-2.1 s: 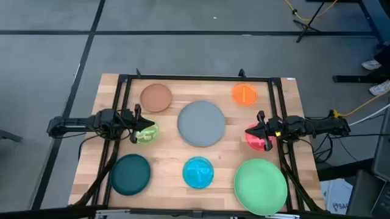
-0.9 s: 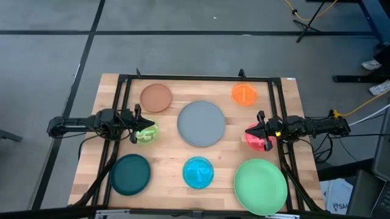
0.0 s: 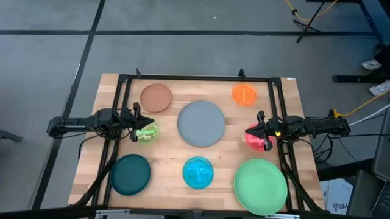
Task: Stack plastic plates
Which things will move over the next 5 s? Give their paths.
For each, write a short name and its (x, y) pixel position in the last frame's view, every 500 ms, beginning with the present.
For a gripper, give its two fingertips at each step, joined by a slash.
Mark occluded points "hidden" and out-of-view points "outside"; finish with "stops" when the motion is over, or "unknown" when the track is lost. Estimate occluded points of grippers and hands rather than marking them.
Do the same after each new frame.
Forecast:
robot's left gripper: (154, 121)/(154, 121) (149, 110)/(149, 111) (154, 112)/(154, 112) (164, 115)/(164, 115) (189, 126)/(189, 126) (214, 129)/(214, 130) (231, 140)/(232, 147) (242, 152)/(243, 160) (240, 162)/(242, 169) (237, 166)/(240, 173) (237, 169)/(240, 176)
robot's right gripper: (245, 132)/(245, 132) (247, 125)/(247, 124) (245, 125)/(245, 125) (240, 128)/(240, 128) (236, 125)/(236, 125) (236, 124)/(236, 123) (237, 120)/(237, 120) (238, 119)/(238, 119) (239, 122)/(239, 122) stops

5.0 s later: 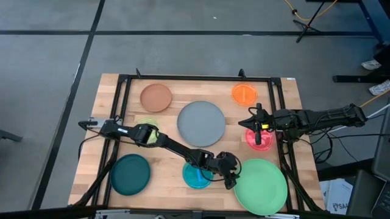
large green plate: (261, 187) (258, 187) (247, 195) (244, 196) (242, 192) (231, 174) (215, 147) (206, 128) (206, 125) (204, 125) (203, 122)
robot's left gripper: (237, 169)/(240, 176) (235, 169)/(237, 174) (237, 170)/(238, 171) (240, 170)/(240, 170) (241, 164)/(241, 164) (237, 146)/(237, 146) (214, 120)/(214, 121) (200, 101)/(200, 101) (199, 100)/(199, 101) (196, 102)/(196, 102) (192, 99)/(192, 99)
robot's right gripper: (239, 124)/(239, 123) (239, 124)/(239, 124) (239, 124)/(239, 124) (240, 124)/(240, 124) (253, 116)/(253, 116) (253, 116)/(253, 116) (254, 110)/(254, 110) (241, 114)/(241, 114) (236, 115)/(236, 115) (228, 113)/(228, 112) (224, 112)/(224, 111)

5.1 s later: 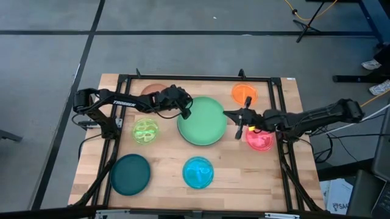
robot's left gripper: (193, 99)/(193, 100) (189, 99)/(189, 99) (190, 101)/(191, 102) (190, 100)/(191, 102) (185, 103)/(186, 106) (183, 101)/(184, 105) (177, 127)/(177, 133) (153, 143)/(152, 149) (141, 150)/(141, 156) (136, 153)/(136, 159) (136, 155)/(136, 160)
robot's right gripper: (223, 112)/(223, 112) (222, 113)/(222, 113) (222, 113)/(222, 113) (222, 113)/(222, 113) (222, 114)/(222, 113) (222, 114)/(222, 114) (221, 120)/(221, 120) stops

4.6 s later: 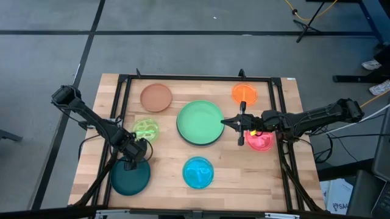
dark teal plate: (130, 175) (133, 176) (138, 177) (155, 170) (182, 143) (195, 125) (200, 123) stops
robot's left gripper: (136, 154)/(136, 160) (136, 156)/(136, 159) (138, 158)/(138, 158) (151, 154)/(151, 154) (172, 125)/(172, 125) (184, 109)/(184, 110) (189, 109)/(189, 109) (188, 109)/(189, 110) (185, 106)/(187, 110) (168, 108)/(170, 112) (164, 107)/(166, 111)

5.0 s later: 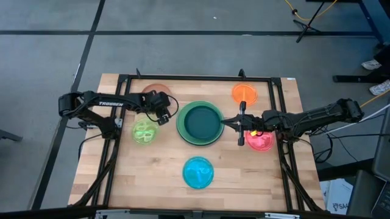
brown plate: (156, 98) (156, 98) (156, 98) (156, 97) (161, 95) (175, 95) (190, 106) (198, 114) (200, 118) (199, 120) (198, 121)
robot's left gripper: (164, 107)/(166, 111) (163, 106)/(165, 110) (162, 110)/(164, 113) (163, 110)/(163, 110) (167, 106)/(167, 107) (180, 107)/(180, 108) (189, 122)/(189, 123) (197, 129)/(197, 130) (199, 135)/(199, 136) stops

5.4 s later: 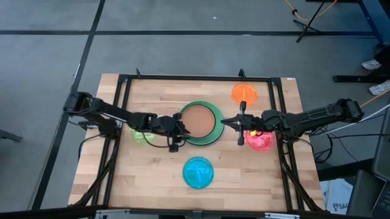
small translucent lime plate: (145, 131) (145, 131) (145, 131) (145, 131) (148, 128) (157, 124) (170, 121) (183, 123) (194, 123) (194, 120) (196, 121)
robot's left gripper: (191, 134)/(191, 139) (172, 142)/(171, 146) (158, 139)/(159, 143) (154, 138)/(155, 142) (153, 139)/(154, 141) (154, 136)/(154, 136) (169, 131)/(169, 131) (183, 134)/(183, 134) (190, 133)/(190, 134) (192, 129)/(192, 130) (192, 128)/(192, 132)

